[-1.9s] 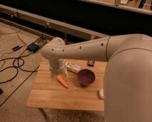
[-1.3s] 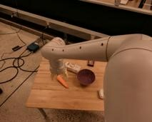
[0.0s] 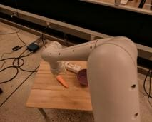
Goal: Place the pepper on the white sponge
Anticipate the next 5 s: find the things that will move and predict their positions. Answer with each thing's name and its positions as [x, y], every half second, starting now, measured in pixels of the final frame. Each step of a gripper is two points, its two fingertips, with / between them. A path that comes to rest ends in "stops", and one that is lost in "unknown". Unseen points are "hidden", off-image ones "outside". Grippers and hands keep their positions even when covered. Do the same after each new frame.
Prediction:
orange carrot-shaped pepper: [62, 81] [62, 81] [62, 81] [62, 81] [62, 81] [62, 81] [63, 79] [67, 79] [77, 81] [85, 86] [92, 93]
robot's right gripper: [54, 81]/[67, 75] [54, 85]/[65, 78] [54, 84]/[65, 78] [55, 85]/[66, 79] [55, 85]/[65, 79] [58, 82]/[63, 80] [60, 79]/[61, 78] [68, 76]/[69, 76] [77, 78]/[78, 77] [88, 85]/[89, 85] [95, 92]/[96, 92]

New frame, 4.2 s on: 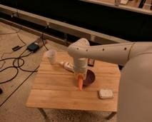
orange carrot-shaped pepper: [81, 82] [88, 89] [95, 96] [97, 94] [101, 93] [105, 94] [106, 95] [105, 94] stops
robot's right gripper: [82, 80]/[83, 80] [91, 88]/[92, 88] [97, 93]/[98, 93] [98, 92]/[99, 92] [103, 92]/[104, 92] [106, 93]/[107, 93] [106, 93]/[109, 94] [101, 90]/[113, 95] [100, 89]/[114, 94] [100, 88]/[114, 93] [96, 84]/[109, 88]

